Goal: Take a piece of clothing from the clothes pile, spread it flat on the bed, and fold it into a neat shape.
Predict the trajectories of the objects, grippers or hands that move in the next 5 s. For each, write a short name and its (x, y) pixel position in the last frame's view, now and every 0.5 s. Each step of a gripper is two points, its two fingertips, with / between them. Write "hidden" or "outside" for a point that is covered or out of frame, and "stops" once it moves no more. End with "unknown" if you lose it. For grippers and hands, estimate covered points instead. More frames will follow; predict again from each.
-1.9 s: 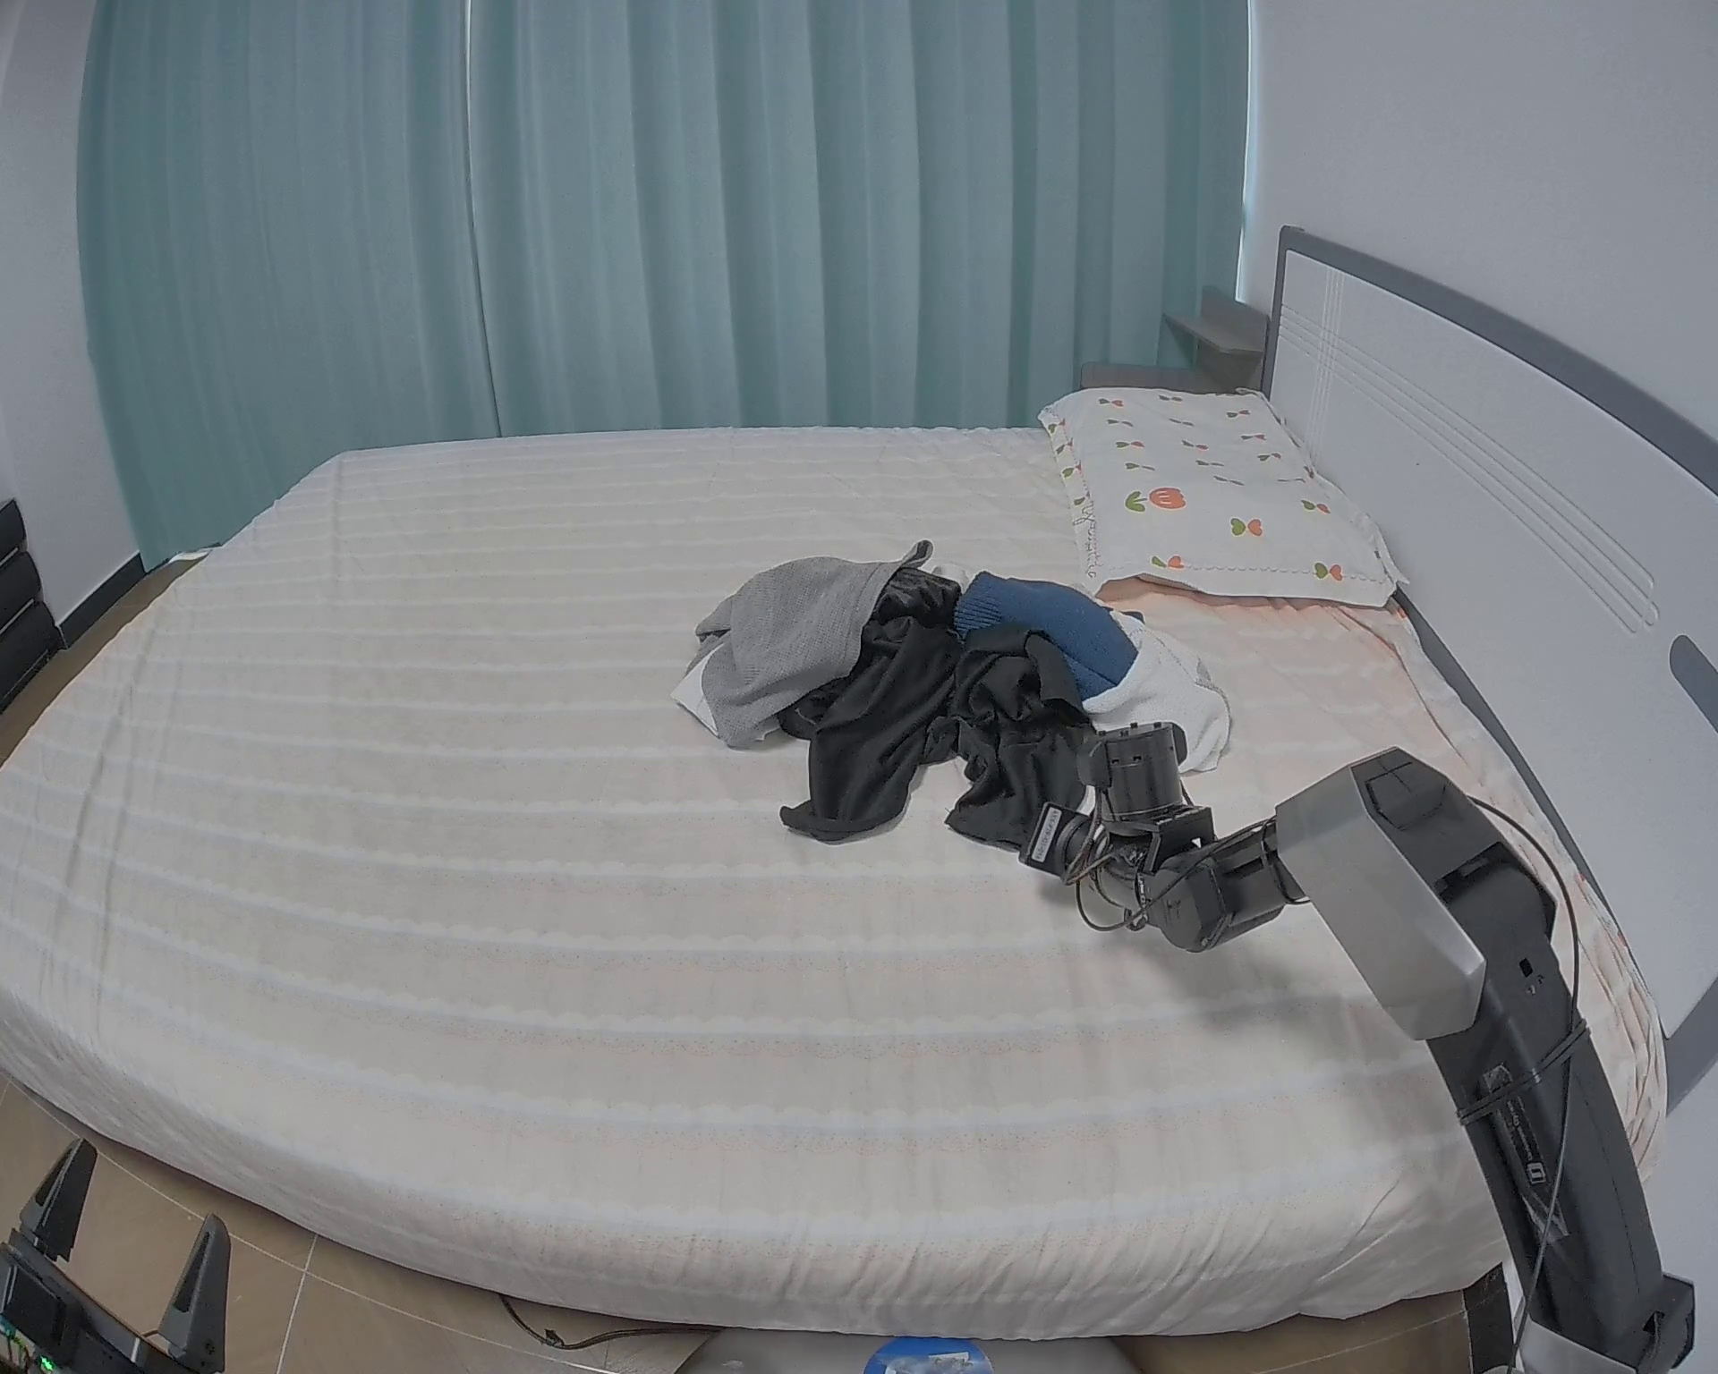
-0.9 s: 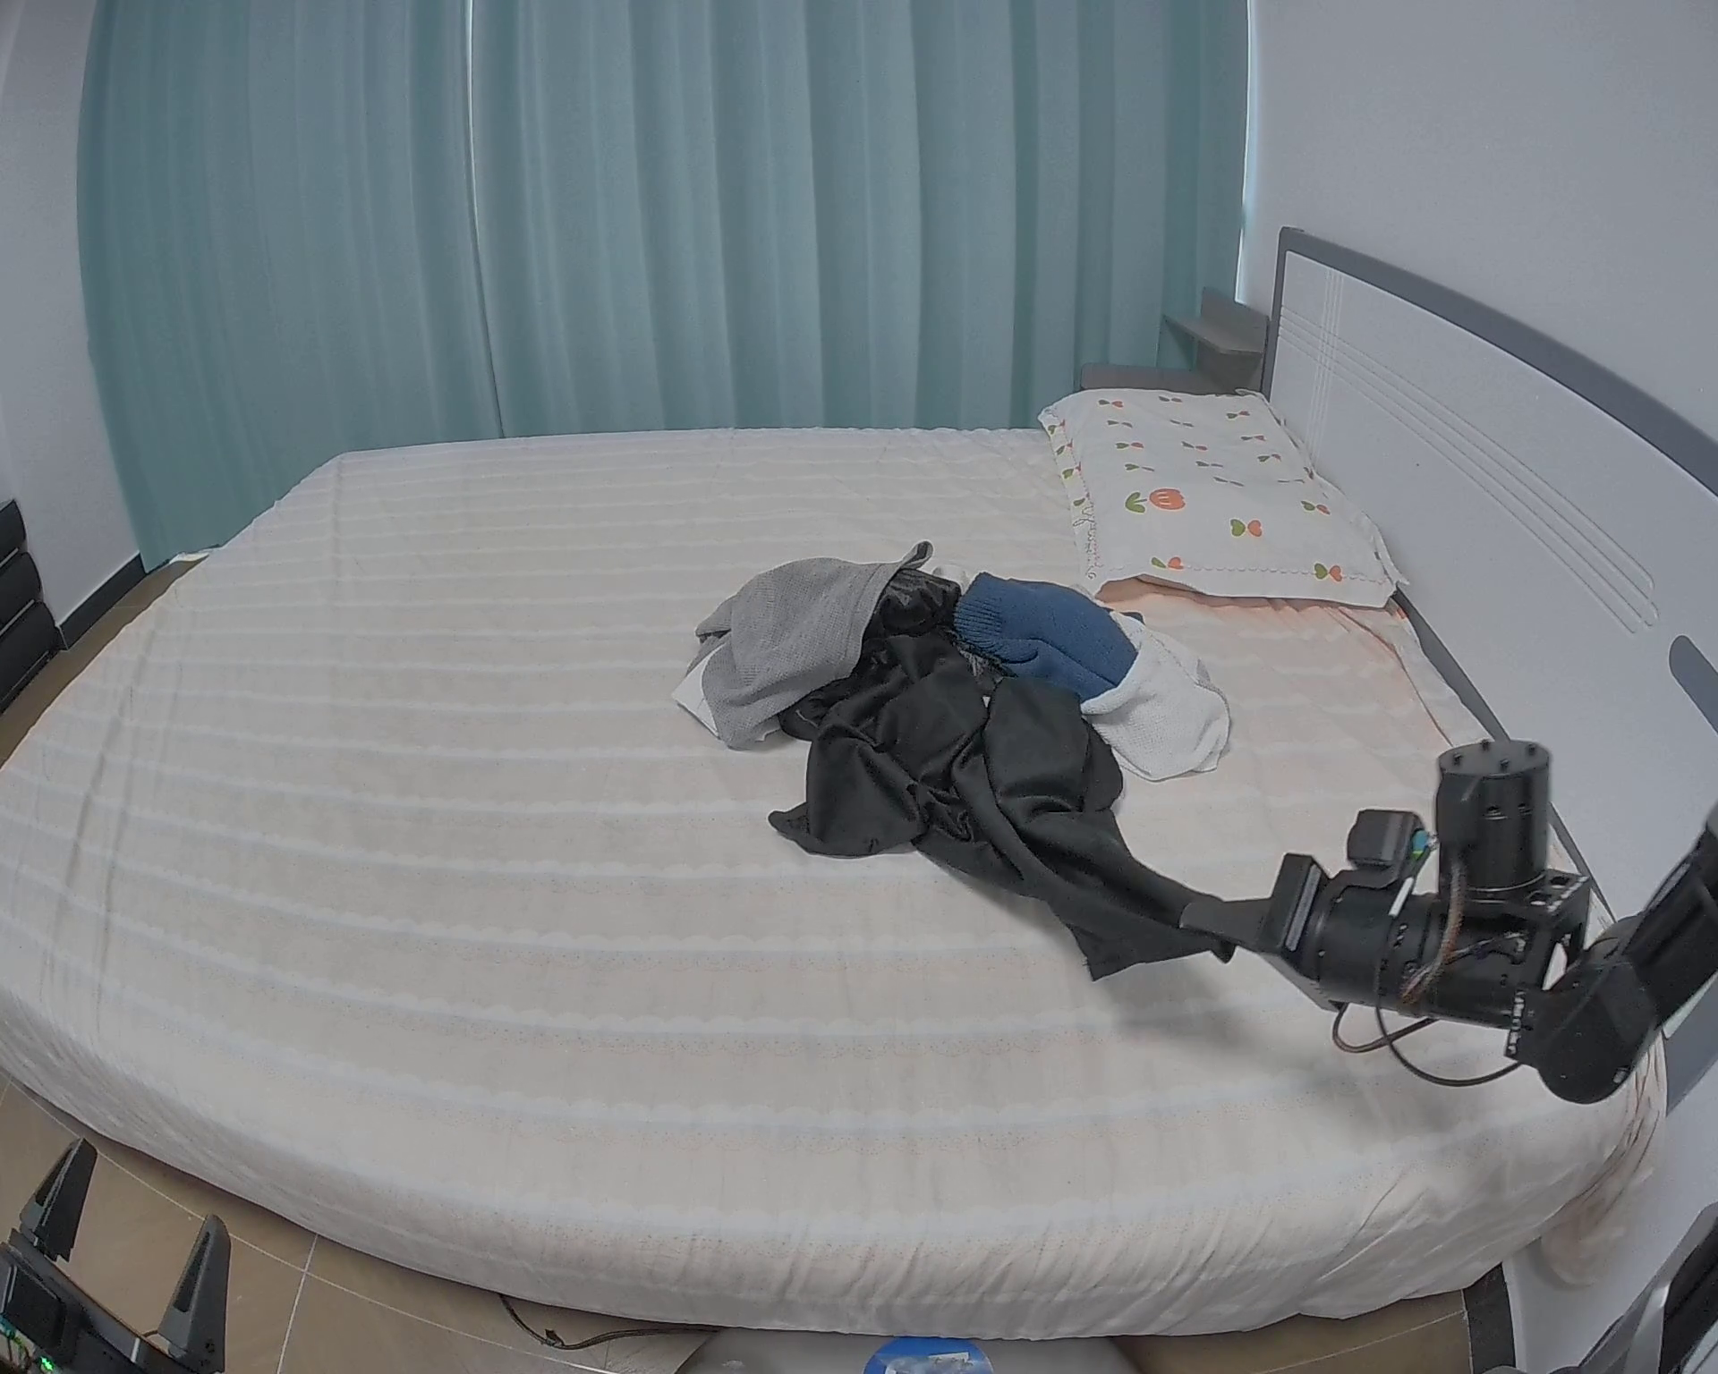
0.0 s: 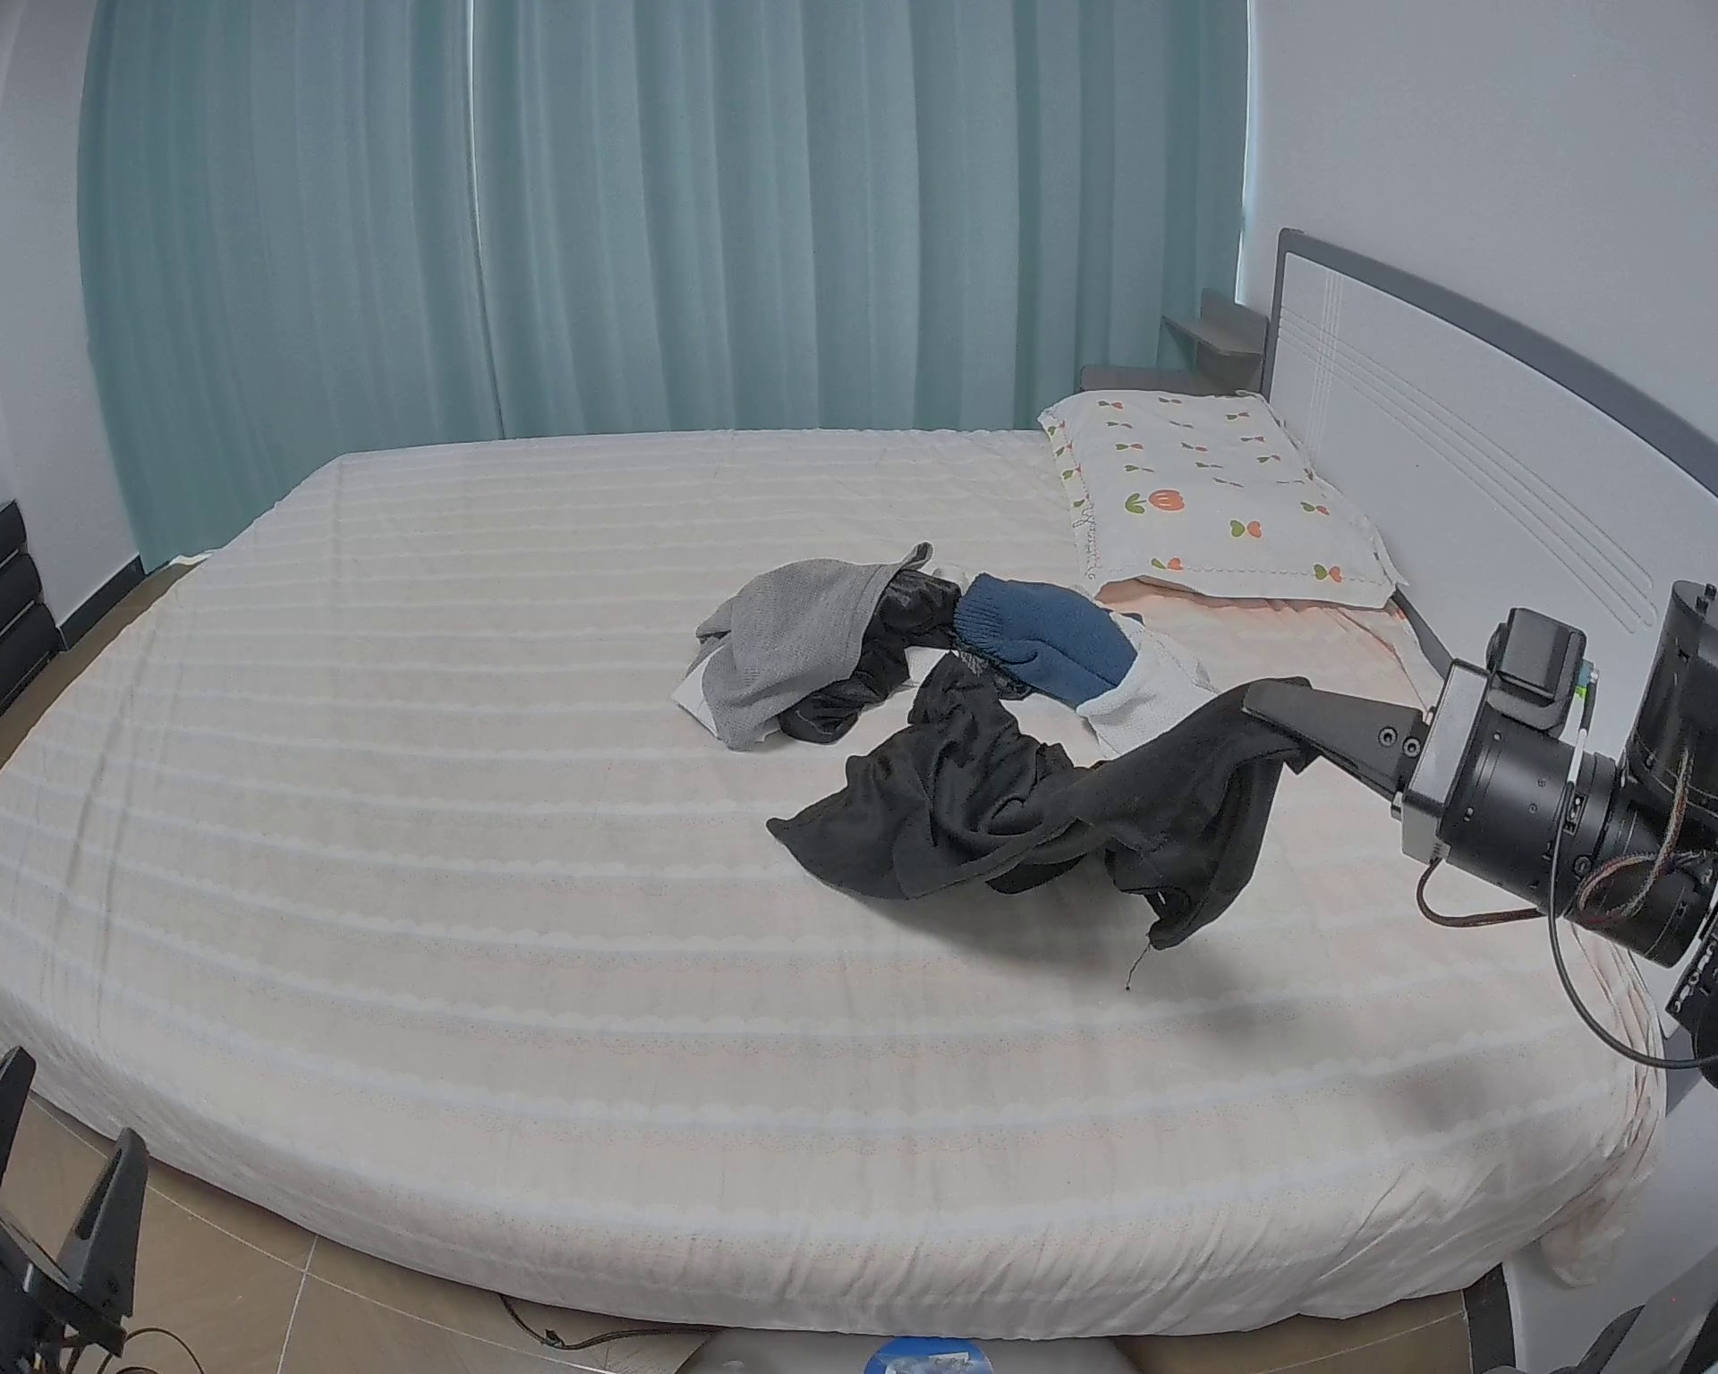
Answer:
black T-shirt: (1023, 805) (1020, 808) (1020, 808) (1042, 774) (1065, 744) (1080, 738) (1091, 735) (1073, 746) (1037, 765) (999, 824) (964, 871)
robot's left gripper: (35, 1041)/(140, 1122) (244, 984)/(364, 1047) (512, 957)/(652, 984) (700, 925)/(839, 948) (759, 901)/(889, 928) (781, 869)/(904, 887) (837, 855)/(890, 853) (827, 867)/(834, 866) (735, 691)/(743, 686) (662, 770)/(669, 764) (655, 887)/(661, 881)
robot's right gripper: (1262, 673)/(1265, 678) (1246, 669)/(1249, 673) (1239, 670)/(1243, 675) (1224, 563)/(1228, 569) (1232, 519)/(1236, 525) (1257, 503)/(1260, 510) (1288, 497)/(1291, 504) (1273, 554)/(1277, 560) (1225, 490)/(1229, 496) (1222, 635)/(1226, 641) (1194, 758)/(1199, 763)

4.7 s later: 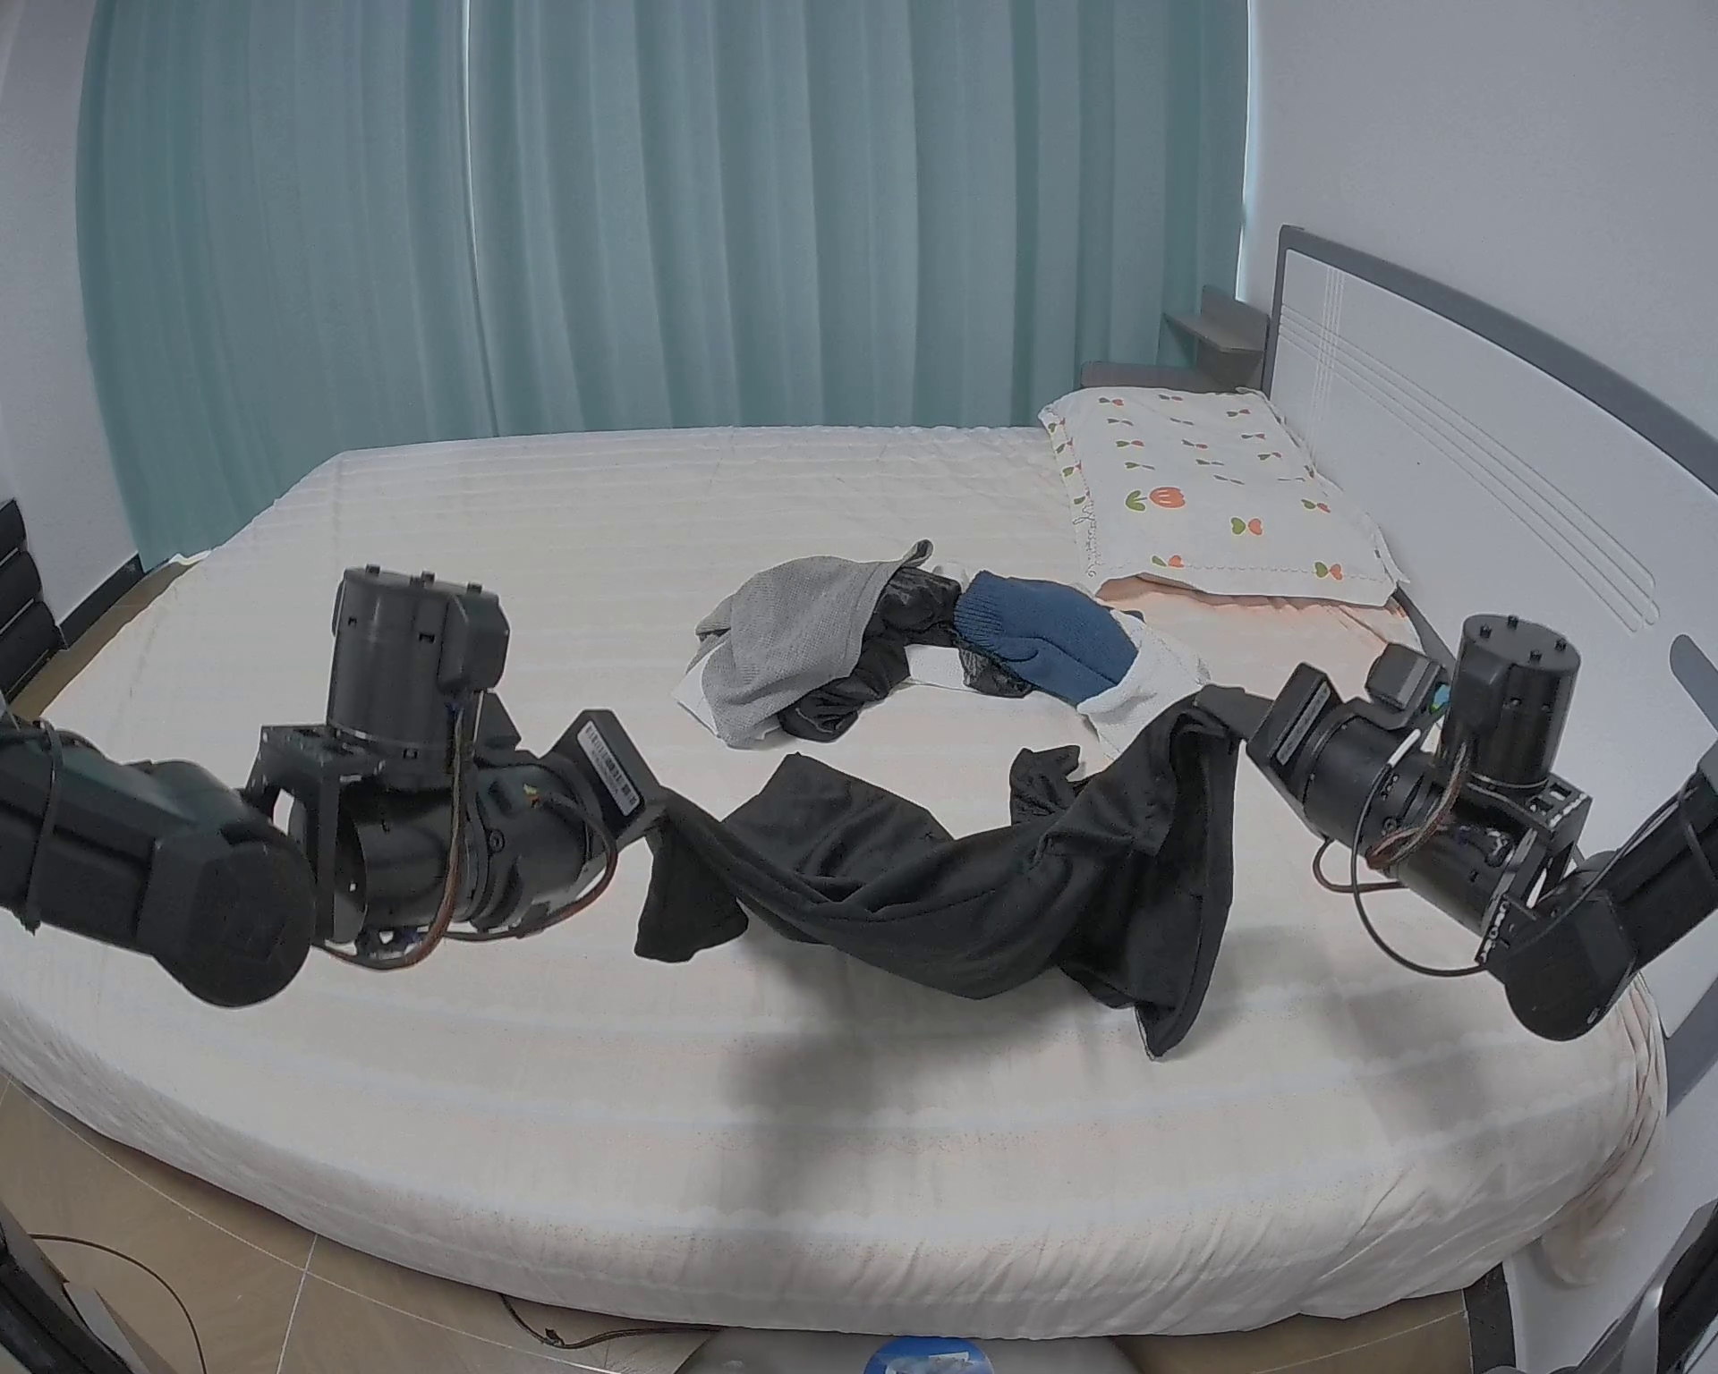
black T-shirt: (983, 872) (951, 870) (931, 859) (948, 864) (961, 867) (977, 875) (983, 886) (989, 898) (990, 910) (978, 932) (986, 940)
robot's left gripper: (667, 831)/(673, 825) (651, 886)/(657, 880) (617, 845)/(623, 838) (593, 808)/(597, 800) (585, 808)/(590, 801) (581, 820)/(586, 812) (581, 820)/(586, 813) (571, 807)/(576, 799) (553, 836)/(558, 828) (533, 887)/(538, 879) (505, 947)/(510, 940)
robot's right gripper: (1207, 699)/(1212, 704) (1192, 765)/(1197, 770) (1190, 765)/(1195, 770) (1206, 747)/(1212, 752) (1223, 697)/(1228, 703) (1236, 680)/(1240, 686) (1238, 677)/(1243, 683) (1234, 679)/(1238, 685) (1245, 670)/(1250, 676) (1303, 707)/(1307, 713) (1433, 716)/(1436, 723)

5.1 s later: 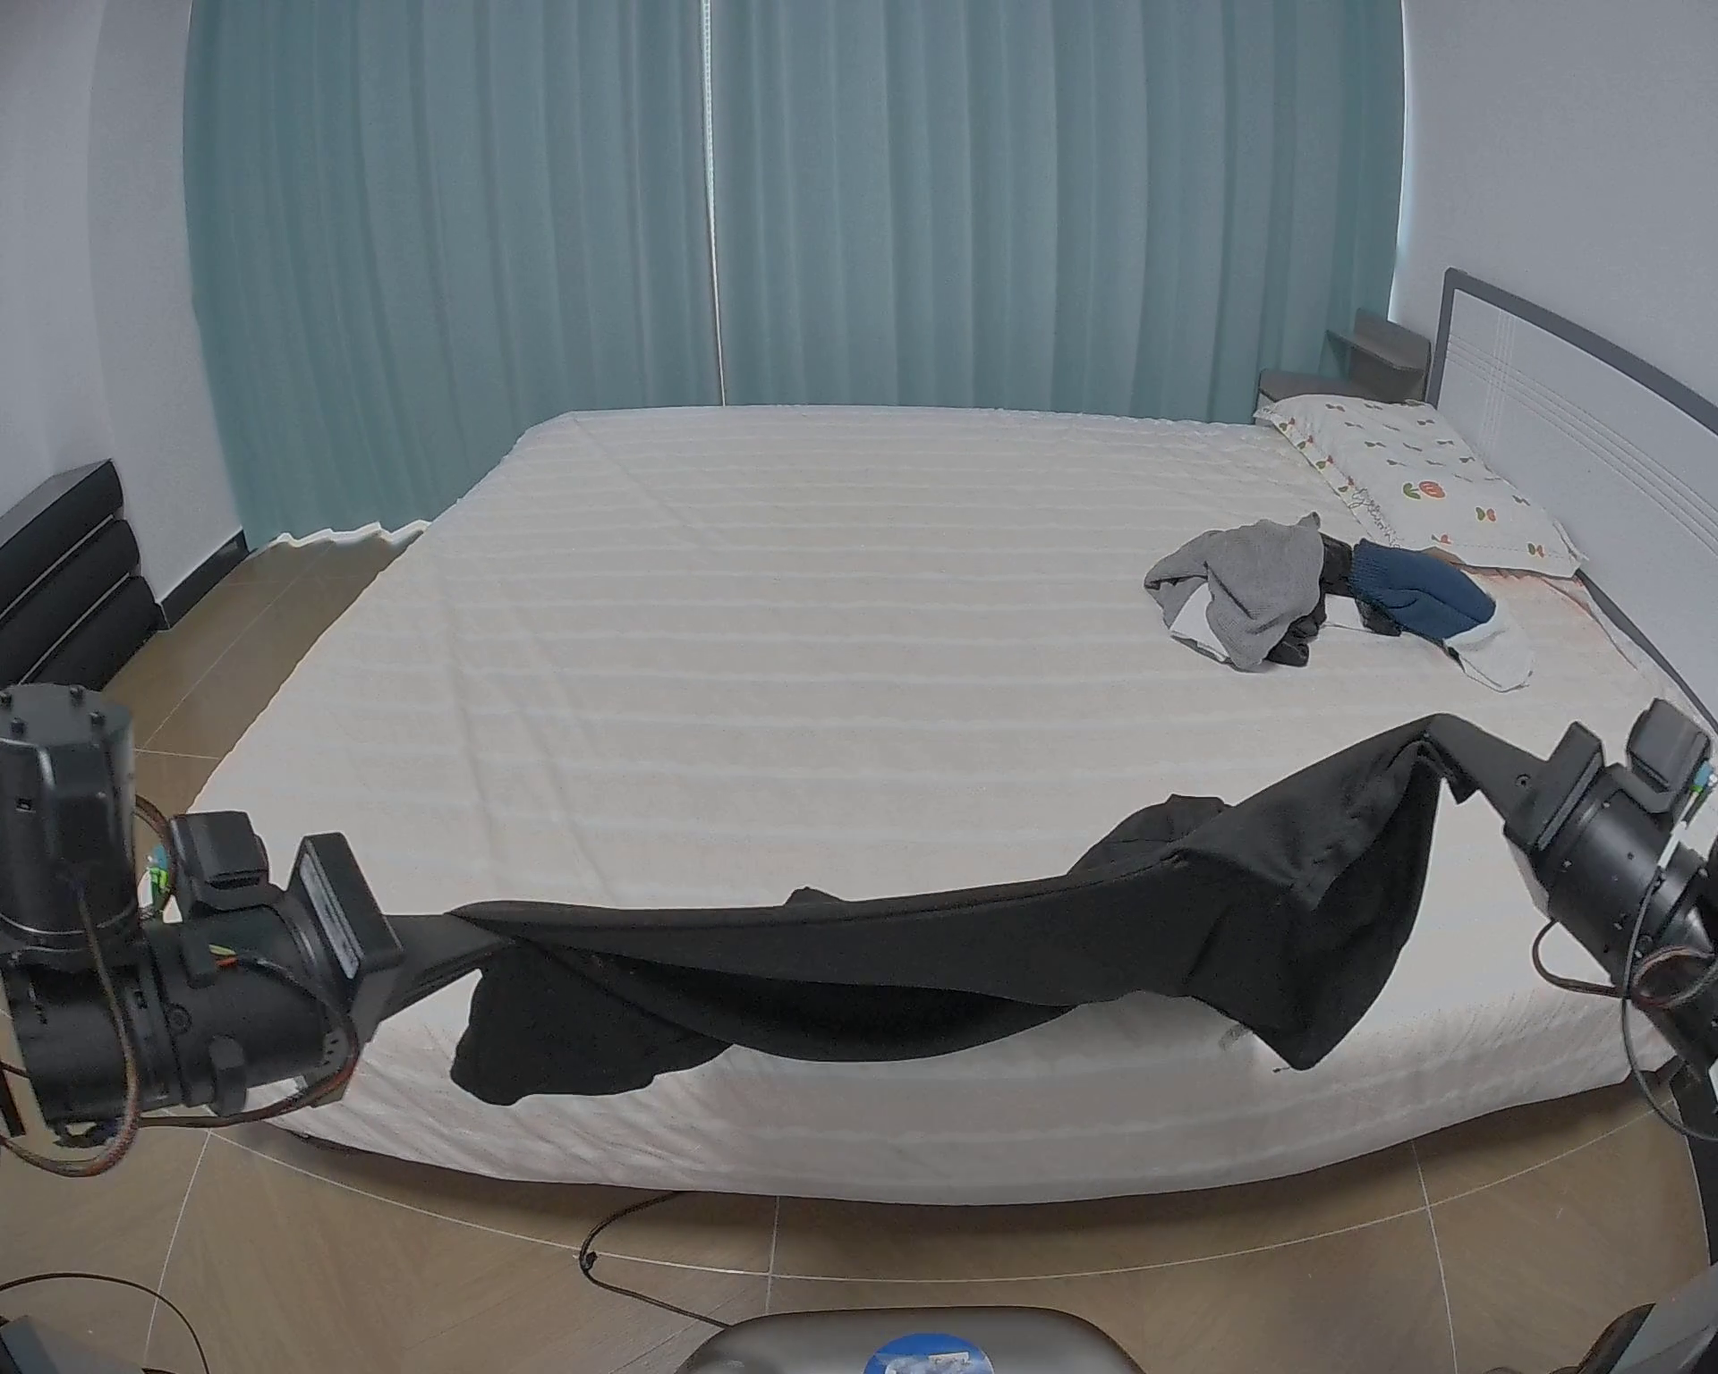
black T-shirt: (988, 942) (940, 773) (956, 768) (961, 813) (956, 875) (929, 982) (928, 1007) (927, 1032) (926, 1047) stops
robot's left gripper: (479, 931)/(484, 923) (389, 622)/(393, 610) (507, 548)/(512, 538) (577, 587)/(581, 579) (614, 647)/(618, 640) (644, 742)/(656, 723) (602, 837)/(672, 735) (594, 859)/(669, 764) (643, 886)/(721, 799) (676, 885)/(723, 833) (638, 818)/(642, 813)
robot's right gripper: (1472, 692)/(1475, 698) (1616, 323)/(1617, 333) (1432, 280)/(1437, 289) (1334, 307)/(1339, 314) (1257, 395)/(1263, 401) (1208, 570)/(1216, 576) (1179, 708)/(1258, 771) (1231, 791)/(1297, 872) (1252, 800)/(1305, 890) (1258, 812)/(1310, 901) (1255, 814)/(1307, 903)

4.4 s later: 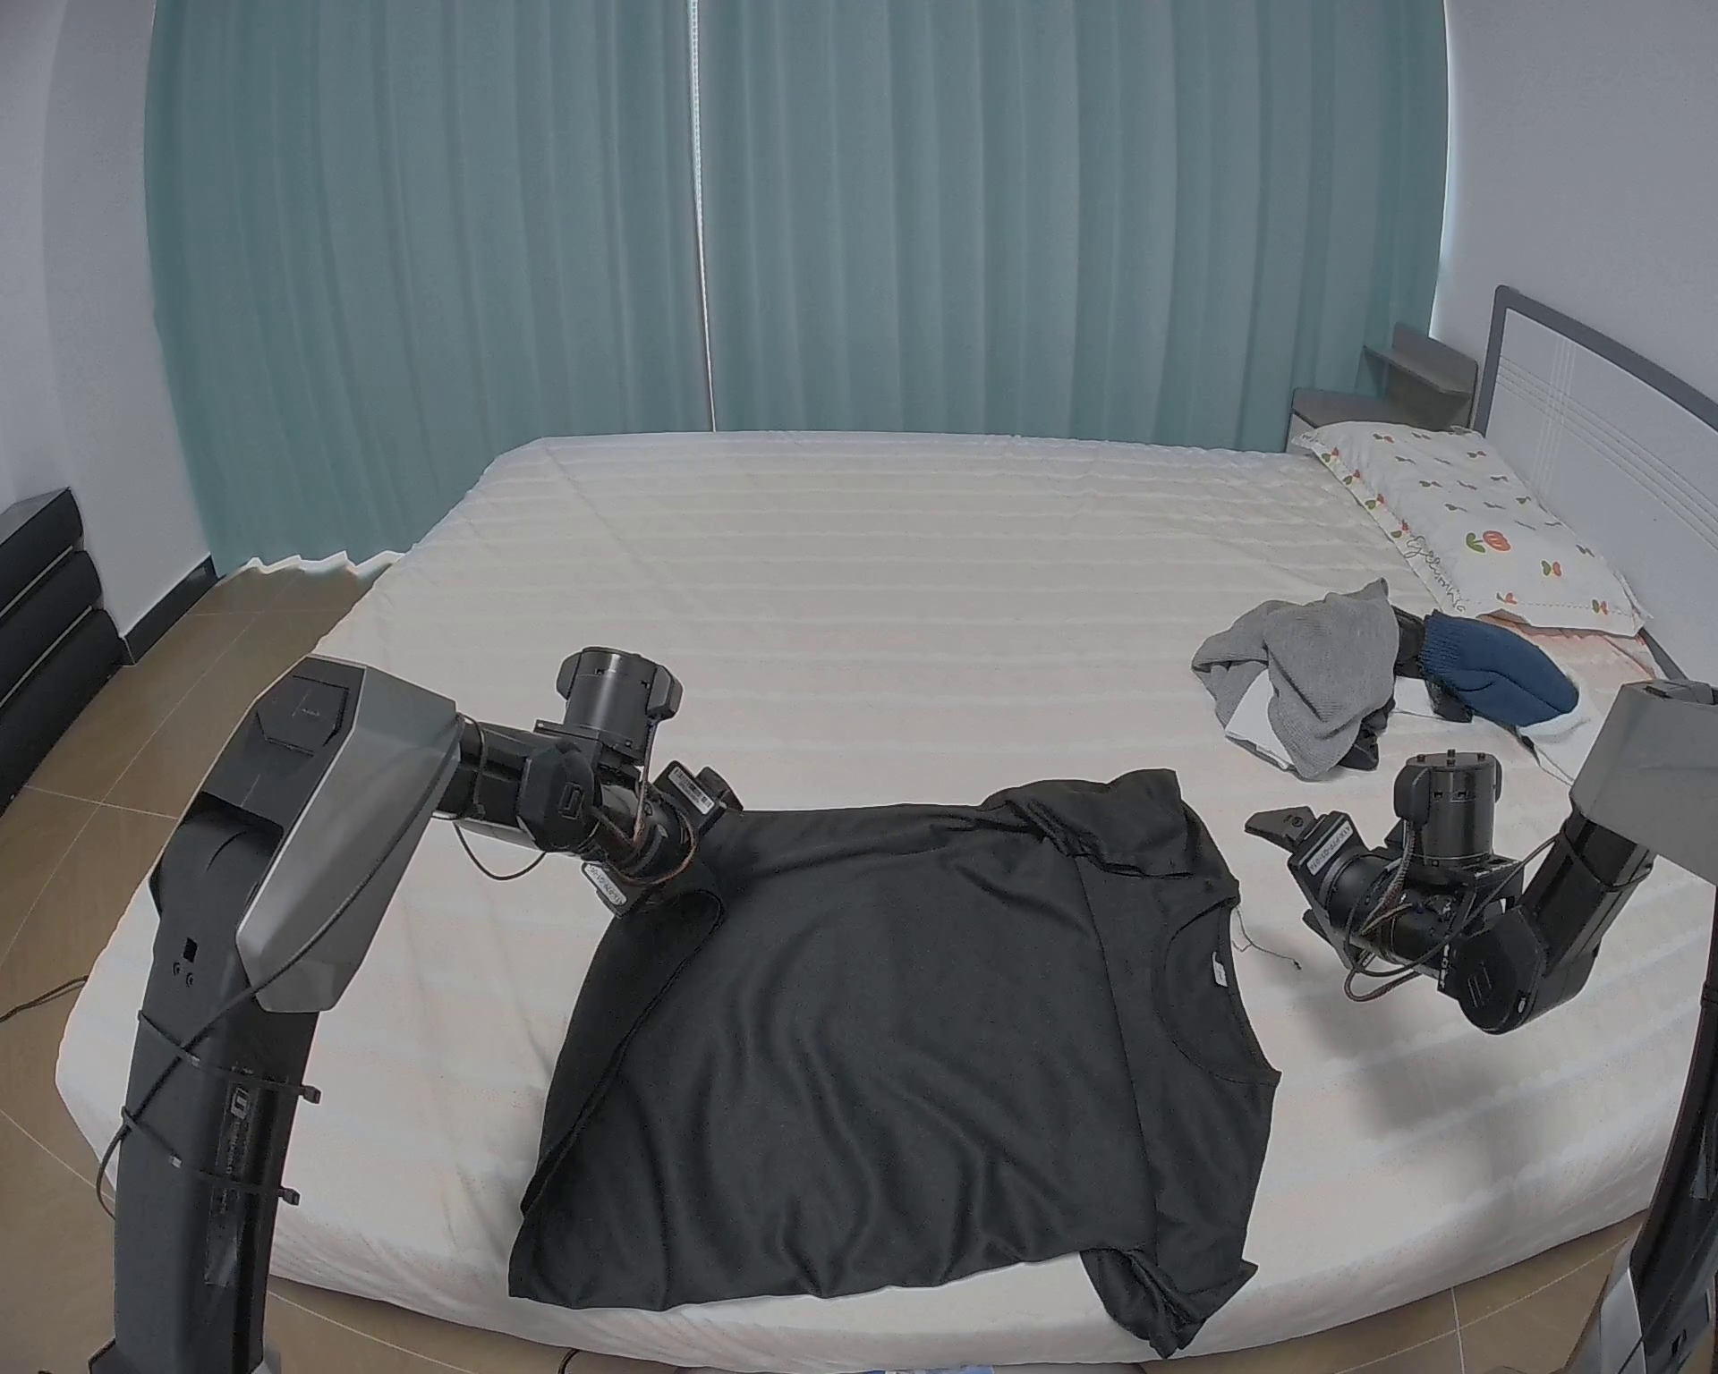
black T-shirt: (926, 1047) (926, 1047) (926, 1047) (925, 1045) (919, 1038) (912, 1031) (907, 1026) (904, 1032) (902, 1036) (901, 1012) (899, 968)
robot's left gripper: (665, 894)/(735, 817) (655, 831)/(658, 826) (621, 805)/(629, 795) (661, 887)/(737, 805) (691, 873)/(724, 838) (644, 813)/(648, 808) (544, 753)/(547, 748) (498, 801)/(555, 716) (504, 857)/(564, 765) (487, 996)/(551, 890) (522, 1089)/(605, 996)
robot's right gripper: (1258, 814)/(1310, 903) (1256, 813)/(1308, 902) (1253, 815)/(1305, 904) (1246, 814)/(1300, 902) (1246, 813)/(1299, 901) (1245, 813)/(1298, 902) (1245, 817)/(1298, 906) (1242, 840)/(1297, 926) (1235, 861)/(1295, 943) (1220, 879)/(1286, 957) (1209, 889)/(1278, 965)

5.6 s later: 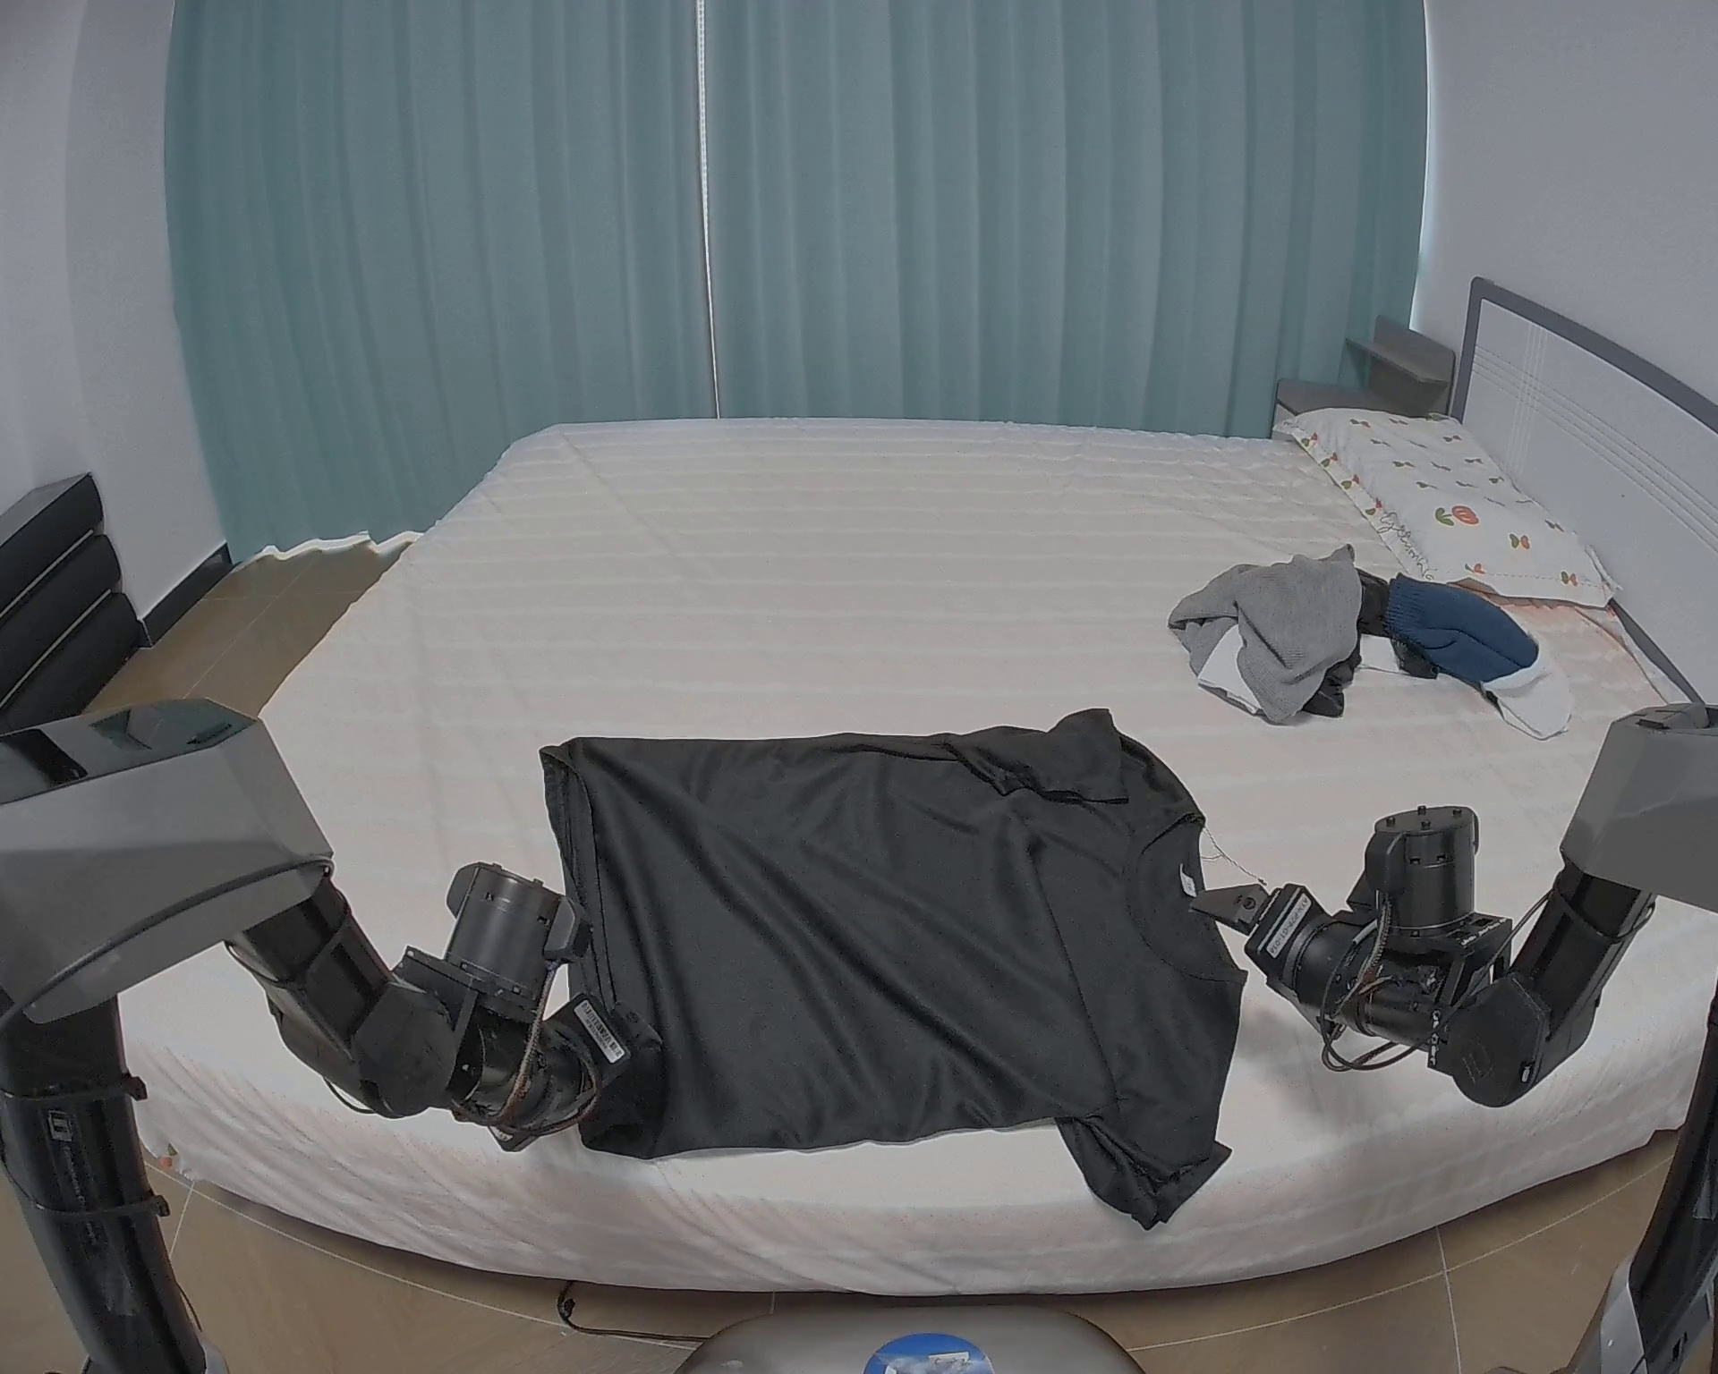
black T-shirt: (897, 942) (895, 942) (887, 943) (877, 944) (867, 945) (867, 943) (866, 939) stops
robot's left gripper: (555, 1117)/(651, 1043) (533, 1106)/(612, 1051) (522, 1062)/(527, 1058) (472, 1067)/(478, 1063) (433, 1054)/(438, 1050) stops
robot's right gripper: (1203, 891)/(1273, 967) (1204, 891)/(1274, 967) (1205, 893)/(1274, 969) (1202, 941)/(1275, 1008) (1184, 957)/(1242, 1012) (1224, 907)/(1228, 911) (1210, 822)/(1214, 825) (1160, 803)/(1227, 852) (1178, 879)/(1249, 934) (1153, 1033)/(1229, 1064) (1129, 1093)/(1201, 1112)

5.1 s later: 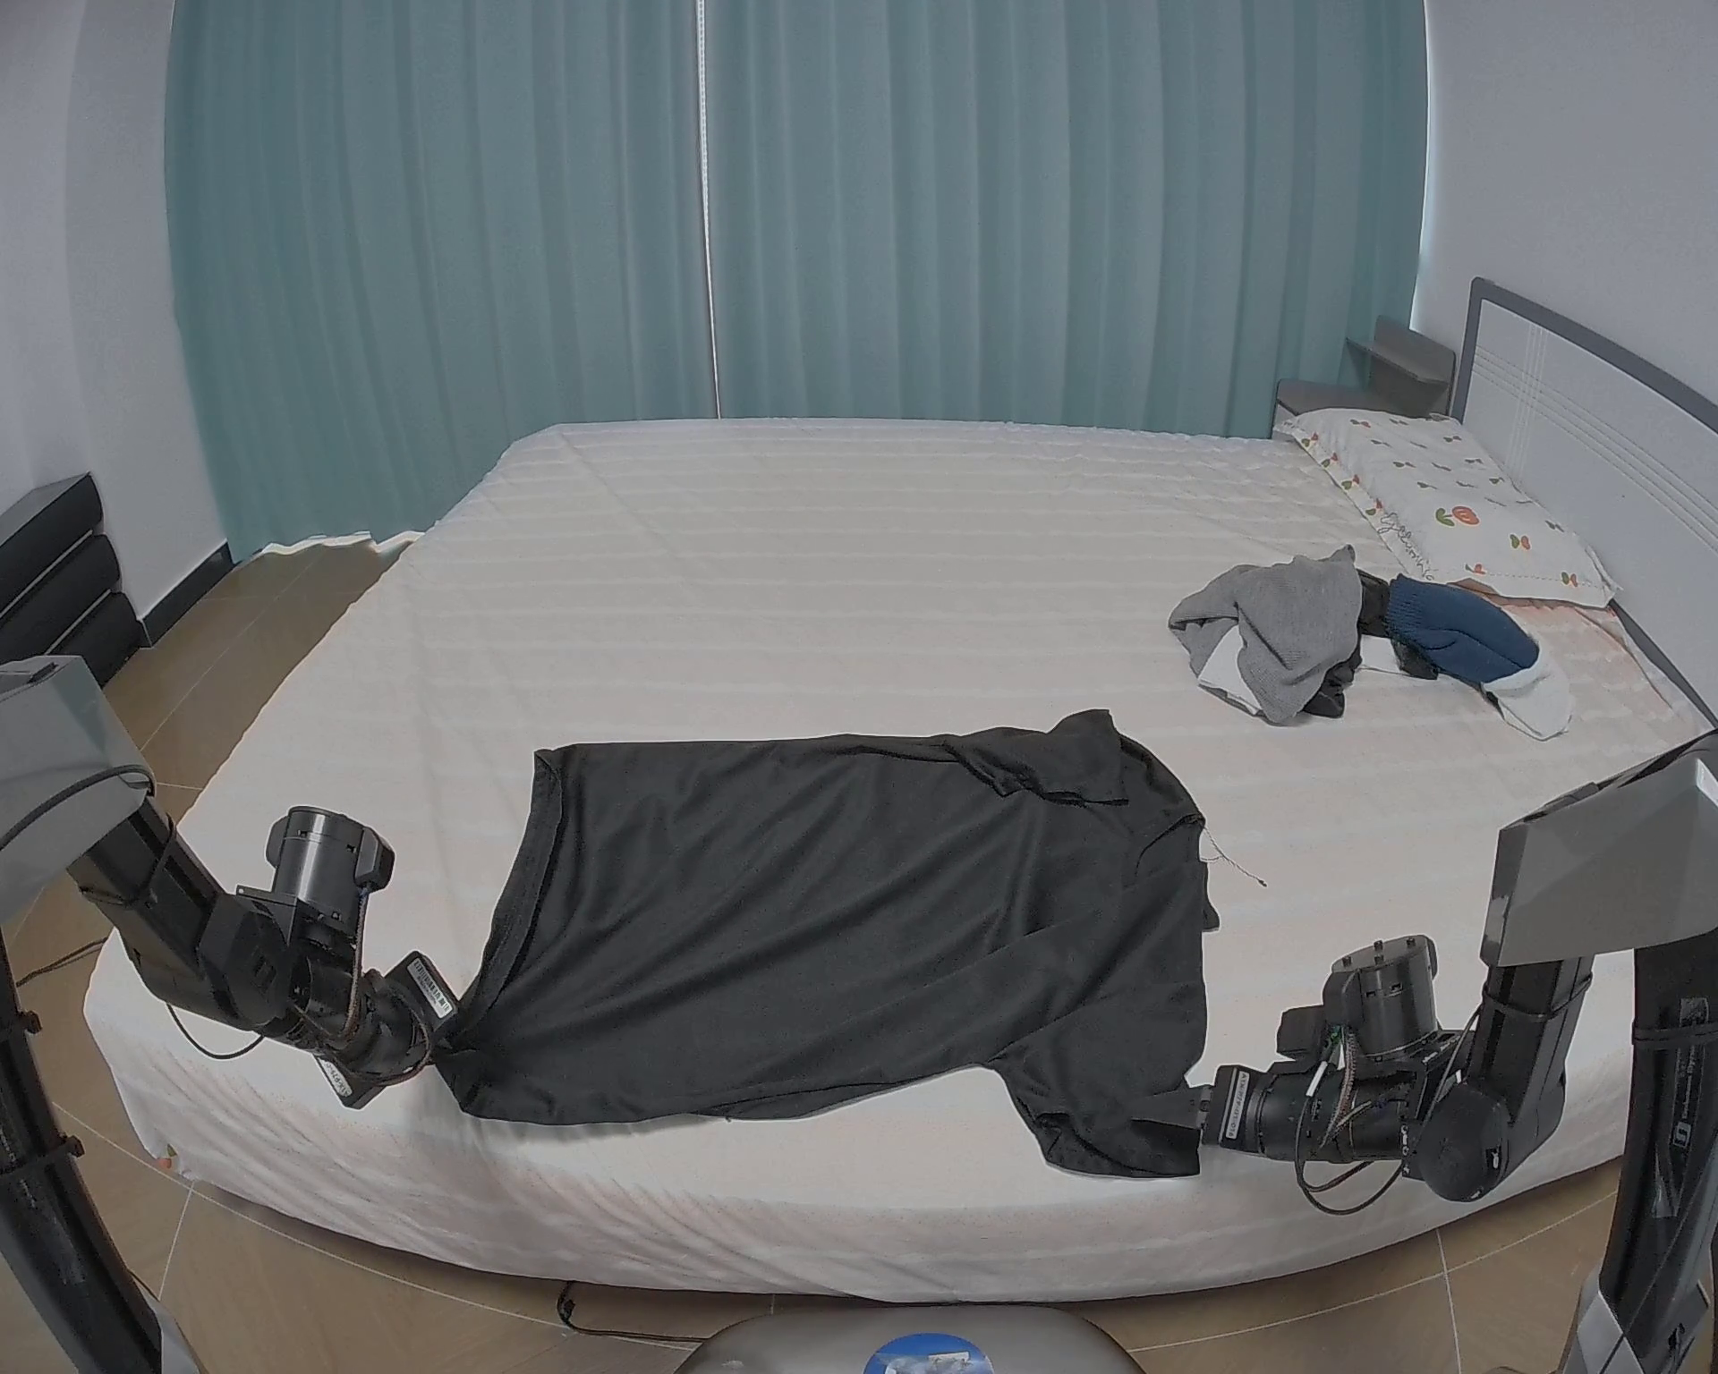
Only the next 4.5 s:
black T-shirt: (864, 929) (871, 943) (876, 969) (872, 982) (872, 982) (919, 989) (951, 1018) (957, 1063) stops
robot's left gripper: (439, 1055)/(444, 1050) (439, 1063)/(444, 1059) (432, 1116)/(438, 1113) (386, 1130)/(489, 1074) (397, 1110)/(498, 1047) (396, 1105)/(495, 1040) (424, 1094)/(515, 1013) (442, 1102)/(531, 1017) (462, 1102)/(543, 1007) (463, 1104)/(544, 1010)
robot's right gripper: (1149, 1096)/(1190, 1107) (1234, 1139)/(1238, 1140) (1279, 1191)/(1284, 1192) (1230, 1105)/(1317, 1119) (1232, 1026)/(1305, 1073) (1239, 990)/(1305, 1047) (1234, 945)/(1296, 1012) (1178, 860)/(1244, 931) (1093, 814)/(1168, 882) (1095, 800)/(1167, 866)

